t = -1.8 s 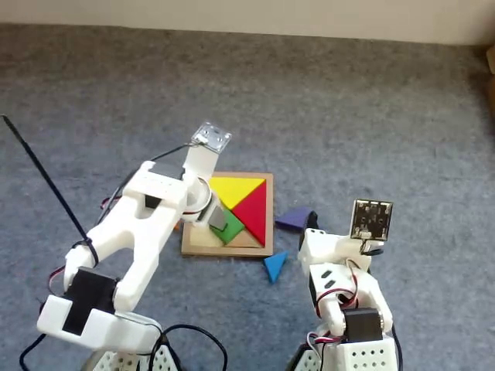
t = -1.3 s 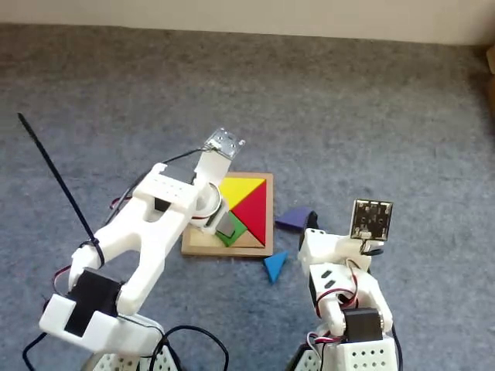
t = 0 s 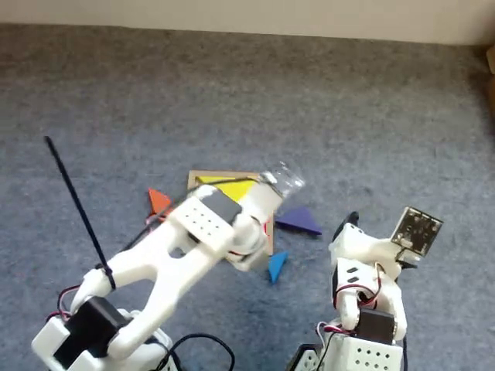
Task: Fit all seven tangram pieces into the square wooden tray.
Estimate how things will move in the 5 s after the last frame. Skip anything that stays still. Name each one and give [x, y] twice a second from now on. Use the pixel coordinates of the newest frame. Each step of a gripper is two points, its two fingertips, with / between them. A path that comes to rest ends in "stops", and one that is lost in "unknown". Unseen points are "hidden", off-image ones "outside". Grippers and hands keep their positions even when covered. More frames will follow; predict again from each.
small blue triangle: [275, 265] hidden hidden hidden hidden hidden [274, 275] [274, 275] hidden hidden hidden
left gripper: [243, 253]/[254, 261] [255, 257]/[270, 270] [267, 262]/[285, 278] [268, 266]/[283, 280] [267, 268]/[278, 279] [262, 269]/[272, 278] [257, 262]/[270, 272] [257, 262]/[279, 273] [258, 268]/[278, 280] [260, 267]/[276, 278] [261, 267]/[275, 277]

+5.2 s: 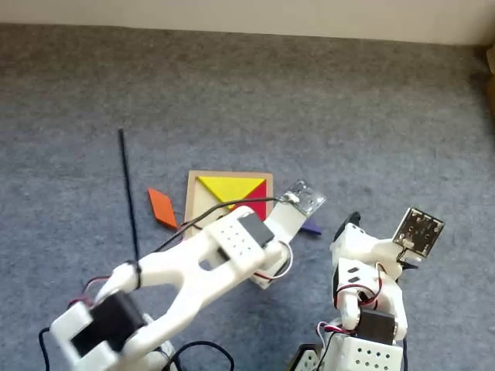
square wooden tray: [229, 213] [229, 213] [229, 213] [229, 213] [229, 213] [233, 211] [237, 209] stops
large yellow triangle: [231, 189] [231, 189] [231, 189] [231, 189] [231, 189] [237, 187] [243, 185] stops
green square: hidden hidden [229, 227] [229, 227] [229, 227] [231, 225] [233, 222] [233, 221] stops
small blue triangle: hidden hidden [227, 232] [220, 235] [212, 238] [212, 236] [213, 231] [212, 229] [212, 228] [212, 226] [212, 224]
left gripper: [254, 264]/[267, 274] [217, 236]/[231, 243] [217, 226]/[221, 240] [200, 231]/[208, 244] [183, 236]/[195, 248] [183, 236]/[195, 249] [185, 233]/[197, 244] [186, 228]/[198, 238] [187, 222]/[201, 230] [188, 216]/[202, 224] [189, 210]/[204, 218]

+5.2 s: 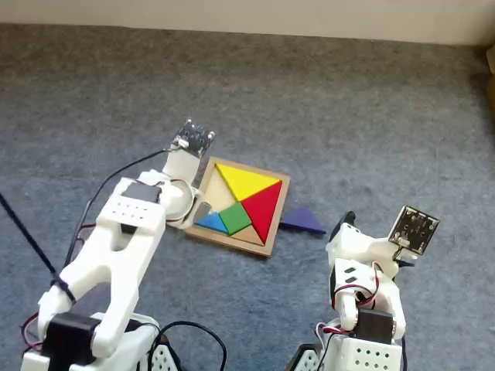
small blue triangle: [212, 223] [212, 223] [212, 223] hidden hidden hidden [211, 219] hidden hidden hidden [209, 212]
left gripper: [189, 208]/[204, 216] [203, 214]/[214, 227] [205, 215]/[213, 228] [213, 226]/[219, 240] [210, 223]/[217, 238] [213, 220]/[220, 234] [208, 205]/[215, 218] [208, 208]/[215, 221] [210, 213]/[218, 226] [213, 210]/[220, 223] [204, 196]/[212, 208]

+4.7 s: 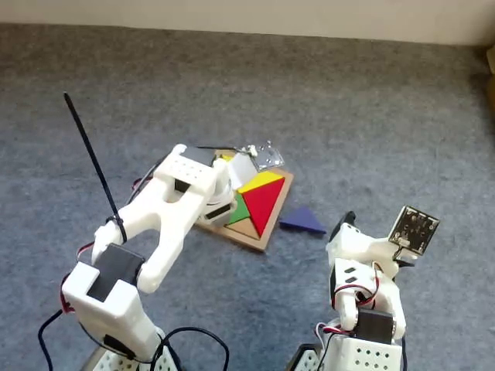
square wooden tray: [239, 199] [238, 199] [238, 199] [238, 198] [238, 196] [238, 193] [238, 192] [238, 192] [238, 192] [243, 196] [251, 206]
large red triangle: [262, 202] [261, 202] [261, 202] [261, 202] [261, 201] [261, 199] [261, 199] [261, 199] [261, 199] [266, 201] [276, 208]
small blue triangle: hidden [209, 212] [209, 212] hidden hidden [209, 202] [208, 202] [207, 202] [207, 202] hidden hidden
left gripper: [213, 209]/[221, 222] [202, 195]/[211, 206] [206, 207]/[215, 219] [208, 206]/[216, 218] [202, 196]/[211, 208] [196, 187]/[206, 197] [155, 210]/[167, 216] [104, 242]/[119, 243] [92, 249]/[107, 249] stops
right gripper: [351, 212]/[357, 219] [351, 212]/[357, 219] [351, 212]/[357, 219] [350, 212]/[356, 219] [345, 214]/[351, 221] [339, 217]/[345, 223] [302, 216]/[310, 218] [258, 214]/[268, 211] [213, 213]/[223, 206] [208, 222]/[218, 214] [217, 232]/[226, 224]

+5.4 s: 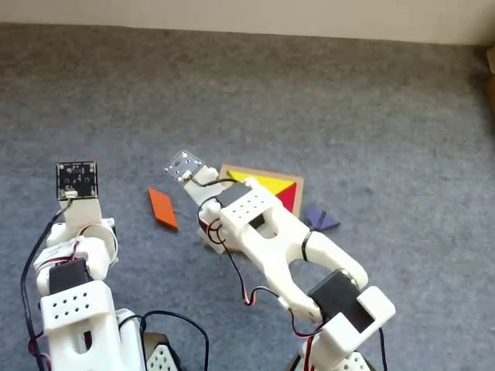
right gripper: [223, 239]/[231, 230] [224, 240]/[233, 231] [225, 238]/[237, 228] [229, 237]/[245, 222] [228, 245]/[245, 228] [228, 243]/[244, 227] [228, 239]/[242, 225] [229, 234]/[240, 223] [232, 227]/[241, 215] [236, 220]/[242, 207] [230, 216]/[241, 206]

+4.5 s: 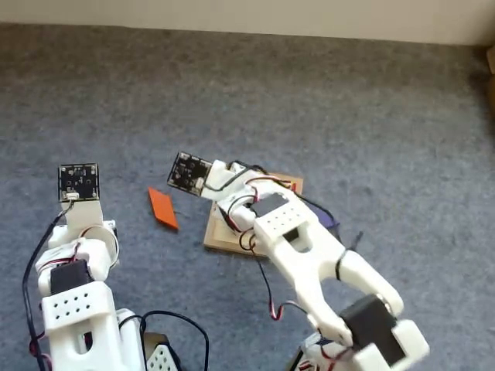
right gripper: [236, 220]/[242, 207] [230, 216]/[241, 206] [230, 218]/[242, 209] [230, 216]/[242, 206] [234, 218]/[245, 207] [242, 226]/[248, 211] [242, 228]/[246, 210] [239, 224]/[244, 202] [240, 201]/[260, 187] [255, 213]/[273, 204] [255, 216]/[271, 207]

